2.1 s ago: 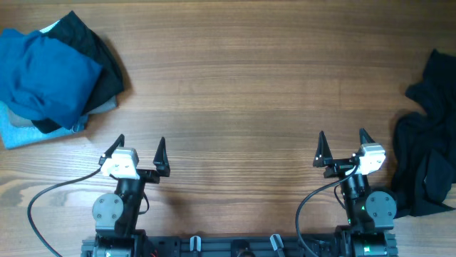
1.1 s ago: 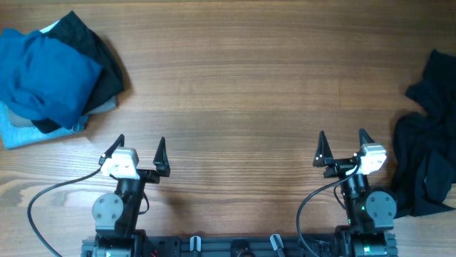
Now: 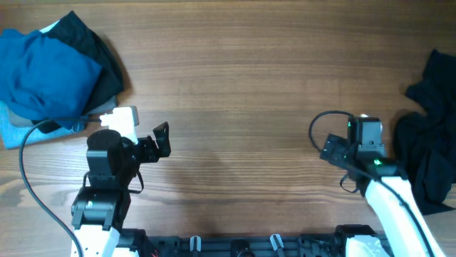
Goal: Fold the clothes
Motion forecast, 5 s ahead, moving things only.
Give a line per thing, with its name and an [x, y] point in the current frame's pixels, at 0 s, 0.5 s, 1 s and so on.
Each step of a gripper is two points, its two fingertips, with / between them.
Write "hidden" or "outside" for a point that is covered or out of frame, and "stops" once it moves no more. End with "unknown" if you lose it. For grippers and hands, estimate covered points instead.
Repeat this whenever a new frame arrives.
black t-shirt: [432, 140] [431, 141] [431, 142] [425, 140] [412, 134] [323, 128] [323, 128] [323, 128] [237, 91] [232, 89] [229, 91]
robot's left gripper: [131, 127]/[166, 125] [132, 128]/[167, 126] [132, 128]/[167, 126] [132, 128]/[167, 126] [130, 118]/[165, 116] [145, 110]/[178, 111] [183, 129]/[206, 123] [225, 131]/[229, 128] [163, 61]/[175, 37] [192, 145]/[214, 123] [209, 139]/[209, 139]
robot's right gripper: [332, 146]/[366, 159] [377, 171]/[398, 197] [375, 182]/[387, 200] [378, 197]/[378, 197] [324, 144]/[324, 144] [247, 120]/[274, 119] [301, 112]/[330, 120] [305, 119]/[335, 128] [311, 124]/[342, 135] [313, 126]/[345, 137] [313, 128]/[345, 139]

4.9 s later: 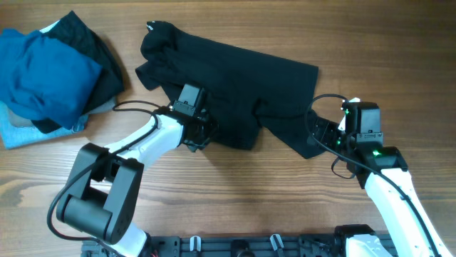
black t-shirt: [232, 89] [217, 99] [213, 101] [213, 101] [214, 99] [225, 96] [224, 101] [230, 94] [237, 93] stops
robot's left gripper: [212, 139]/[219, 133] [149, 141]/[149, 141] [135, 144]/[135, 144] [134, 143]/[135, 143] [134, 143]/[134, 143] [136, 136]/[136, 136] [136, 137]/[136, 137] [136, 136]/[137, 136] [135, 136]/[135, 136] [157, 140]/[169, 129] [190, 145]/[201, 135]
robot's right gripper: [313, 127]/[345, 138] [303, 142]/[333, 154] [287, 147]/[309, 161] [294, 163]/[306, 168] [309, 163]/[310, 163] [357, 114]/[357, 115] [342, 148]/[342, 148] [357, 118]/[359, 119] [347, 120]/[351, 121] [344, 132]/[354, 134] [331, 134]/[343, 138]

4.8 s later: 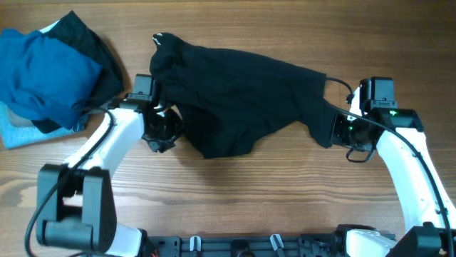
black t-shirt: [237, 94] [237, 94] [237, 94] [237, 93] [237, 93] [237, 94] [233, 93] [231, 93] [230, 94] [230, 93] [230, 84]
robot's left gripper: [176, 144]/[188, 133] [204, 151]/[215, 142] [213, 146]/[217, 143] [218, 146]/[221, 143] [209, 131]/[215, 124] [221, 150]/[227, 145] [200, 136]/[200, 136] [184, 136]/[185, 136] [186, 137]/[186, 137] [186, 139]/[186, 139] [155, 86]/[155, 86]
robot's right gripper: [332, 135]/[343, 138] [331, 134]/[343, 137] [330, 133]/[343, 138] [329, 133]/[344, 138] [328, 135]/[343, 140] [328, 135]/[343, 140] [324, 145]/[338, 151] [303, 153]/[312, 163] [305, 147]/[314, 158] [312, 149]/[313, 149] [361, 102]/[361, 103]

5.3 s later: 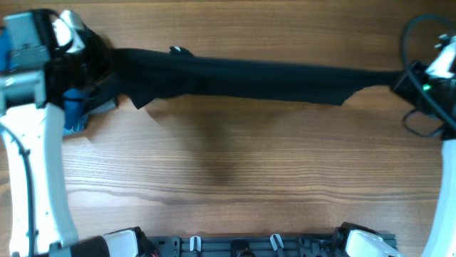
black t-shirt: [229, 77] [248, 74] [258, 30] [252, 43] [255, 78] [253, 85] [249, 83] stops
robot's left gripper: [118, 55]/[118, 55] [89, 27]/[89, 27] outside outside [171, 118]/[171, 118] [169, 161]/[169, 161] [166, 105]/[167, 105] [165, 94]/[169, 90] [182, 122]/[201, 114] [197, 131]/[197, 131] [170, 79]/[192, 66]
robot's right gripper: [404, 77]/[405, 78] outside outside [426, 8]/[427, 9] [376, 120]/[377, 120] [367, 145]/[368, 146] [366, 116]/[367, 116] [363, 101]/[368, 104] [354, 104]/[370, 116] stops

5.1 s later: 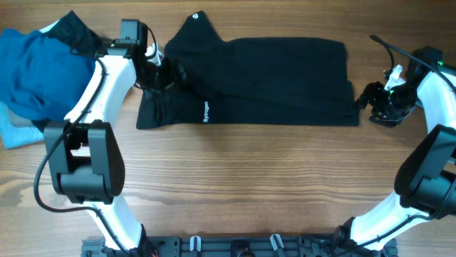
black t-shirt: [249, 79] [249, 79] [249, 79] [249, 79] [249, 79] [249, 79] [249, 79] [249, 79] [252, 94] [255, 107] [256, 109]
robot's left gripper: [171, 94]/[194, 78] [186, 111]/[209, 101] [186, 116]/[209, 108] [186, 116]/[209, 108] [186, 116]/[210, 108] [186, 116]/[210, 108] [186, 116]/[209, 108] [186, 117]/[209, 108] [180, 136]/[204, 128] [171, 161]/[193, 154] [174, 64]/[204, 56]
robot's right gripper: [353, 107]/[369, 118] [354, 108]/[367, 117] [339, 104]/[355, 112] [336, 113]/[350, 122] [337, 109]/[350, 119] [344, 112]/[345, 112] [350, 83]/[350, 83] [347, 107]/[349, 108] [348, 127]/[355, 131] [360, 152]/[362, 154] [355, 102]/[377, 116]

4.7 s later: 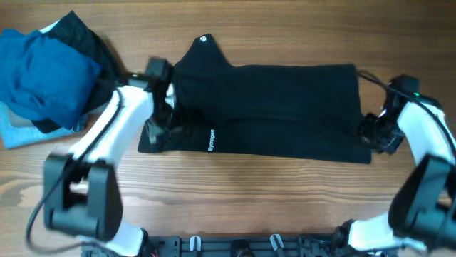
black t-shirt: [256, 109] [256, 109] [256, 109] [256, 109] [257, 110] [258, 110] [258, 110] [258, 110] [257, 112] [254, 120] [252, 127]
robot's left gripper: [170, 140]/[196, 132] [174, 42]/[201, 35] [183, 54]/[202, 50] [201, 58]/[201, 58] [195, 51]/[195, 51] [193, 76]/[193, 76] [192, 80]/[192, 80] [192, 81]/[192, 81] [190, 74]/[190, 74] [176, 92]/[176, 92] [176, 101]/[176, 101]
robot's right gripper: [363, 144]/[368, 148] [351, 103]/[374, 116] [351, 103]/[373, 117] [354, 92]/[377, 105] [343, 84]/[362, 95] [340, 62]/[361, 70] [347, 66]/[361, 72] [351, 74]/[351, 75] [369, 76]/[369, 76] [369, 104]/[369, 104] [370, 121]/[371, 121]

